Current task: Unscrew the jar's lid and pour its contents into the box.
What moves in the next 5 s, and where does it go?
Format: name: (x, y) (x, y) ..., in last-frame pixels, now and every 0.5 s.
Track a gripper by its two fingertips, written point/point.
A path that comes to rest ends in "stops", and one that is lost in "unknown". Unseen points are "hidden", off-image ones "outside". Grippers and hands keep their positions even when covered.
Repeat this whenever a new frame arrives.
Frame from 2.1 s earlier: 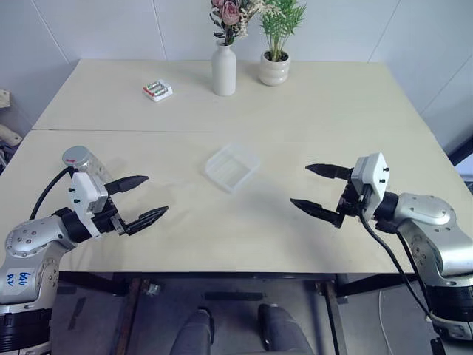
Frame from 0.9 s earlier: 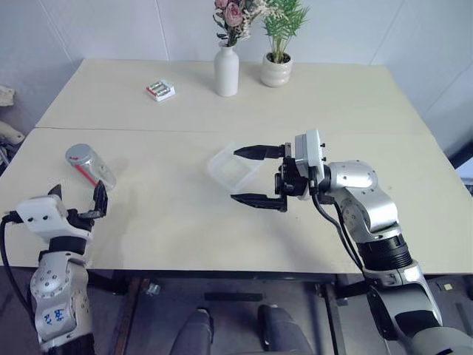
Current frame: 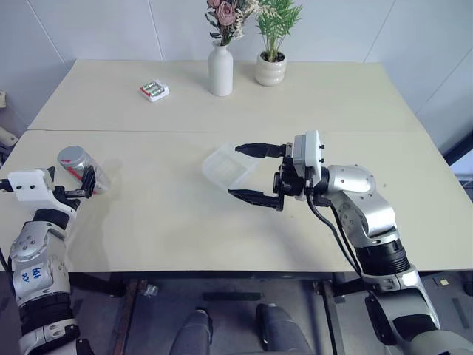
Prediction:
silver jar with red stripe: (89, 172) (89, 172) (98, 167) (152, 166) (209, 174) (212, 177) (212, 180) stops
grey lid with red mark: (72, 156) (72, 156) (84, 151) (142, 147) (204, 152) (208, 156) (208, 158) stops
left gripper: (53, 166)/(92, 165) (64, 160)/(103, 158) (80, 156)/(107, 155) (141, 152)/(162, 161) (208, 154)/(218, 174) (212, 156)/(221, 177) stops
right gripper: (234, 149)/(228, 191) (236, 146)/(228, 189) (238, 144)/(227, 185) (229, 140)/(212, 175) (217, 136)/(193, 166) (216, 139)/(195, 166) (209, 144)/(195, 160) (208, 143)/(190, 163) (208, 146)/(191, 166) stops

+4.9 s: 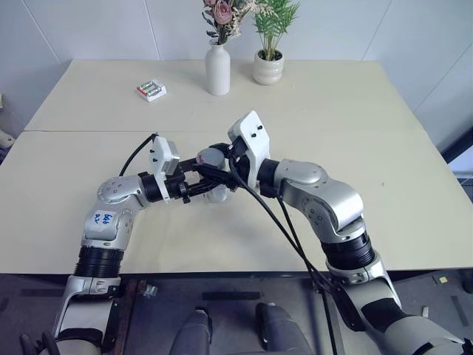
silver jar with red stripe: (214, 180) (214, 180) (232, 202) (236, 206) (231, 206) (223, 199) (220, 196) (217, 198) stops
grey lid with red mark: (211, 158) (213, 158) (228, 180) (234, 185) (232, 184) (222, 175) (217, 172) (214, 175) (213, 175) stops
left gripper: (214, 158)/(223, 179) (216, 158)/(224, 180) (237, 179)/(241, 205) (244, 183)/(245, 211) (240, 182)/(241, 210) (231, 175)/(232, 203) (226, 172)/(229, 198) (225, 173)/(229, 199) (223, 174)/(228, 200) (222, 174)/(227, 200) (220, 171)/(224, 198)
right gripper: (207, 149)/(191, 166) (208, 147)/(194, 166) (214, 170)/(217, 196) (220, 174)/(225, 203) (216, 173)/(218, 206) (211, 163)/(208, 200) (207, 156)/(203, 193) (210, 150)/(216, 189) (222, 144)/(220, 183) (203, 153)/(197, 191) (198, 152)/(192, 189)

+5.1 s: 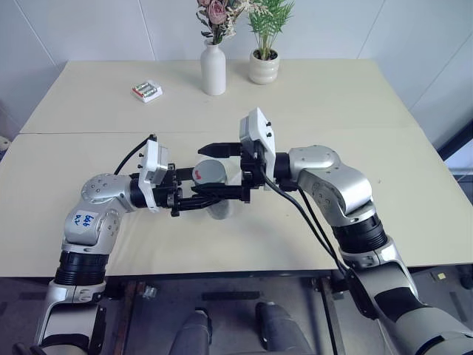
right gripper: (197, 152)/(191, 189) (211, 147)/(205, 183) (248, 133)/(239, 162) (208, 141)/(203, 178) (195, 149)/(190, 187) (195, 152)/(189, 189) (213, 151)/(208, 186) (219, 147)/(214, 182) (209, 153)/(205, 189) (200, 157)/(194, 192) (200, 158)/(197, 192)

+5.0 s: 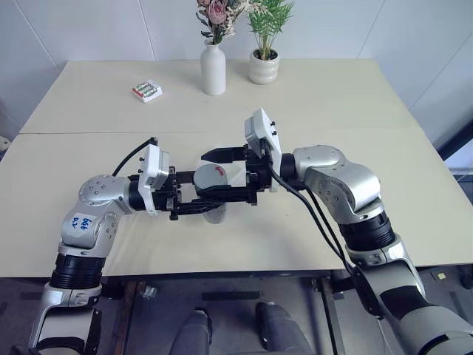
right gripper: (200, 158)/(197, 192) (209, 156)/(205, 192) (214, 150)/(211, 185) (217, 145)/(214, 180) (220, 141)/(218, 175) (207, 152)/(204, 187) (202, 156)/(198, 191) (199, 158)/(194, 193) (206, 158)/(201, 193) (213, 157)/(208, 191) (231, 150)/(225, 180)

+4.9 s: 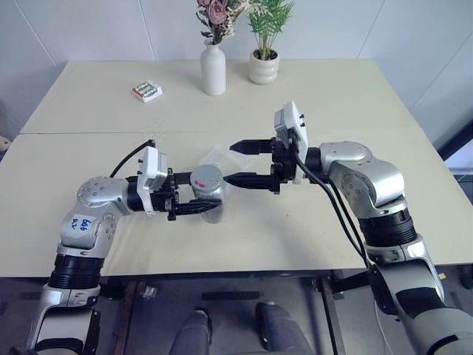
grey lid with red mark: (206, 178) (208, 180) (208, 180) (208, 180) (208, 180) (208, 180) (207, 173) (202, 141) (278, 123) (333, 162) (323, 177)
right gripper: (229, 148)/(222, 178) (239, 156)/(234, 185) (223, 164)/(222, 196) (210, 168)/(206, 200) (201, 163)/(199, 197) (199, 166)/(196, 198) (197, 161)/(194, 187) (193, 128)/(187, 154) (271, 114)/(263, 132) (330, 155)/(318, 163) (333, 164)/(310, 173)

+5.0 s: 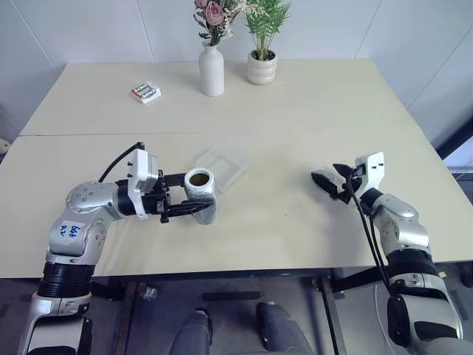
silver jar with red stripe: (202, 197) (188, 177) (169, 131) (172, 112) (214, 48) (210, 71) (193, 84) (160, 92) (117, 143) (119, 151) (120, 152)
left gripper: (210, 177)/(214, 203) (191, 157)/(202, 180) (168, 112)/(182, 129) (167, 94)/(186, 112) (219, 57)/(233, 43) (220, 85)/(229, 68) (204, 94)/(209, 74) (153, 84)/(174, 92) (101, 133)/(125, 133) (101, 141)/(128, 140) (97, 138)/(134, 140)
right gripper: (333, 164)/(310, 173) (321, 129)/(302, 151) (255, 152)/(244, 179) (252, 159)/(241, 186) (259, 158)/(247, 184) (264, 155)/(251, 179) (266, 152)/(252, 175) (265, 149)/(251, 172) (256, 135)/(246, 171) stops

